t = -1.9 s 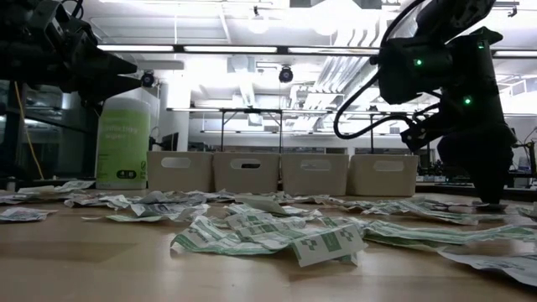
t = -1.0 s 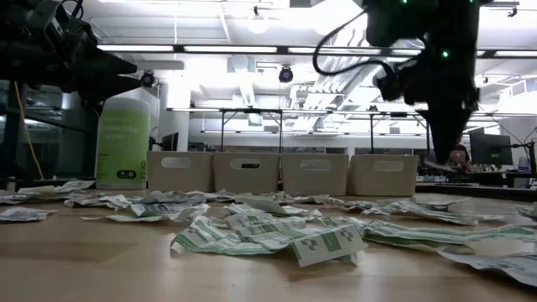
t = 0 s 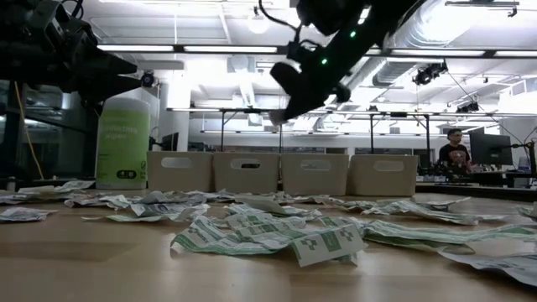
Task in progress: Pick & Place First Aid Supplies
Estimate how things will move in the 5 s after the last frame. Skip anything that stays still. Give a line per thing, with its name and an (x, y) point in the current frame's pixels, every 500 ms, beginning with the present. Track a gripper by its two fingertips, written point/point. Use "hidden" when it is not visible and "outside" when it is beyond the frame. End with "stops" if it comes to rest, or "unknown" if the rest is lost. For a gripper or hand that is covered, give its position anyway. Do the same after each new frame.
small white sachet: (278, 117) (265, 133) (258, 143) (258, 144) hidden hidden hidden hidden hidden hidden hidden
robot's right gripper: (284, 118)/(284, 118) (265, 141)/(265, 141) (259, 137)/(260, 137) (258, 137)/(263, 137) (272, 138)/(278, 140) (332, 133)/(336, 135) (411, 138)/(403, 139) (464, 148)/(446, 144) (475, 195)/(455, 184) (475, 207)/(453, 194) (466, 204)/(448, 194)

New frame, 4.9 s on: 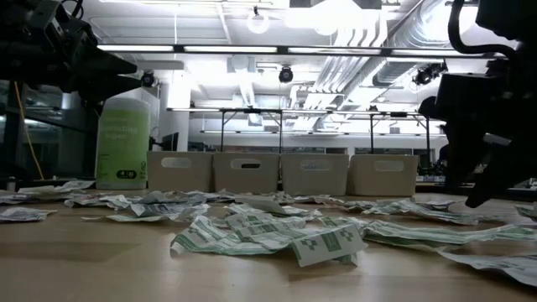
square white packet: (439, 204) (436, 200) (428, 193) (395, 172) (328, 137) (293, 115) (258, 93) (225, 86) (193, 100) (194, 112) (195, 119)
robot's right gripper: (467, 204)/(448, 193) (457, 200)/(454, 199) (451, 192)/(451, 192) (418, 165)/(418, 165) (329, 127)/(329, 127) (280, 101)/(280, 101) (267, 79)/(267, 79) (221, 91)/(221, 91) (204, 103)/(204, 103) (206, 100)/(206, 100) (194, 136)/(194, 136)

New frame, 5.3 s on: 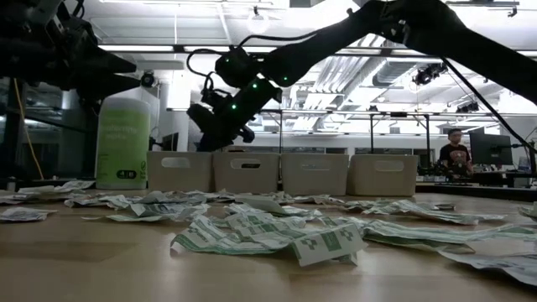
small wrapped bandage: (386, 203) (386, 203) (386, 203) (386, 203) (386, 203) (386, 203) (386, 203) (386, 203) (387, 202) (382, 182) (373, 148)
robot's right gripper: (198, 151)/(198, 151) (193, 148)/(201, 149) (190, 110)/(197, 112) (253, 159)/(257, 154) (351, 168)/(352, 158) (391, 180)/(388, 176) (402, 204)/(398, 196) (396, 203)/(393, 198) (395, 209)/(393, 206) (392, 198)/(392, 198) (379, 137)/(379, 137)

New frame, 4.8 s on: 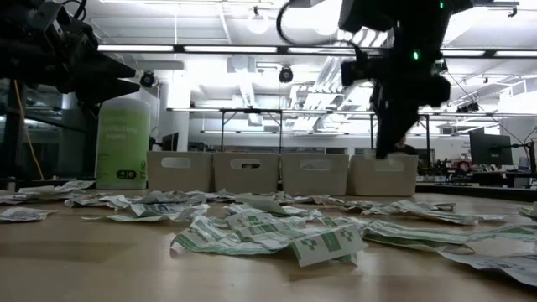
small wrapped bandage: (373, 155) (373, 138) (379, 149) hidden hidden hidden hidden hidden hidden hidden hidden
robot's right gripper: (378, 156)/(378, 156) (379, 139)/(379, 139) (383, 146)/(383, 146) (381, 149)/(379, 148) (394, 145)/(393, 140) (424, 151)/(429, 149) (429, 145)/(429, 145) (432, 149)/(419, 148) (463, 200)/(438, 195) (466, 220)/(445, 213) (461, 219)/(454, 217)

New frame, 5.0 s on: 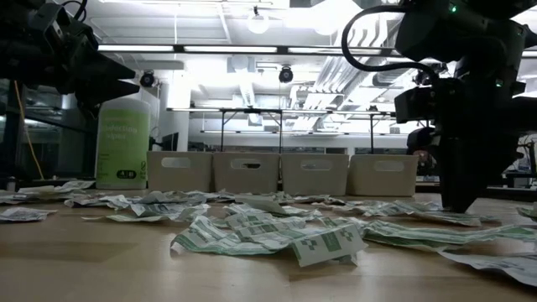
small printed wipe packet: (440, 207) (439, 206) (412, 163) (377, 152) (334, 129) (285, 124) (236, 125) (192, 131) (191, 141) hidden hidden
robot's right gripper: (461, 219)/(454, 217) (446, 205)/(446, 205) (427, 161)/(427, 161) (386, 154)/(386, 154) (334, 130)/(334, 130) (275, 104)/(275, 104) (231, 102)/(231, 102) (195, 125)/(195, 125) (196, 136)/(196, 135) (209, 136)/(211, 132) (255, 126)/(256, 126)

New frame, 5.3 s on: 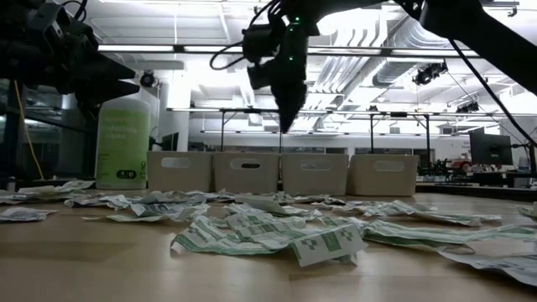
long wrapped bandage: (398, 206) (398, 206) (398, 206) (398, 206) (398, 206) (398, 206) (396, 206) (398, 197) (408, 164) (382, 135) (372, 146)
robot's right gripper: (288, 131)/(289, 134) (321, 168)/(326, 167) (317, 176)/(323, 173) (369, 151)/(377, 151) (391, 184)/(384, 182) (385, 192)/(377, 191) (389, 216)/(381, 214) (393, 213)/(393, 213) (391, 144)/(391, 144) (377, 129)/(377, 129) (368, 141)/(368, 141)

